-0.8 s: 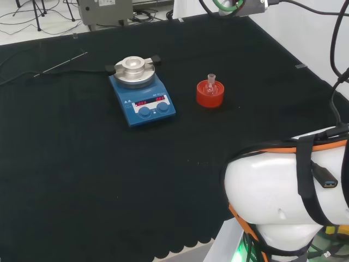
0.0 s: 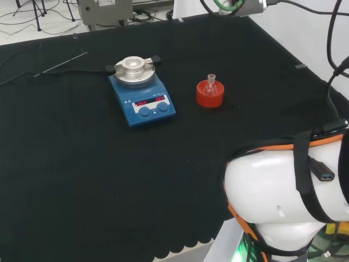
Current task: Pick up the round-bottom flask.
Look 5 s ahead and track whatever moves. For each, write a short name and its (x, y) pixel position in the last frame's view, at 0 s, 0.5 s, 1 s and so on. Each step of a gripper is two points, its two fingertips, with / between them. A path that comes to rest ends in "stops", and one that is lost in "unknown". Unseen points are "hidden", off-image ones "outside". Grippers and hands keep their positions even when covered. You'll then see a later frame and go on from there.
robot gripper: outside outside (195, 22)/(205, 5) (199, 32)/(209, 14) (205, 49)/(216, 31) (208, 64)/(218, 46) (208, 70)/(218, 53) (209, 76)/(218, 60) (209, 81)/(217, 65) (207, 83)/(215, 68) (207, 84)/(213, 71)

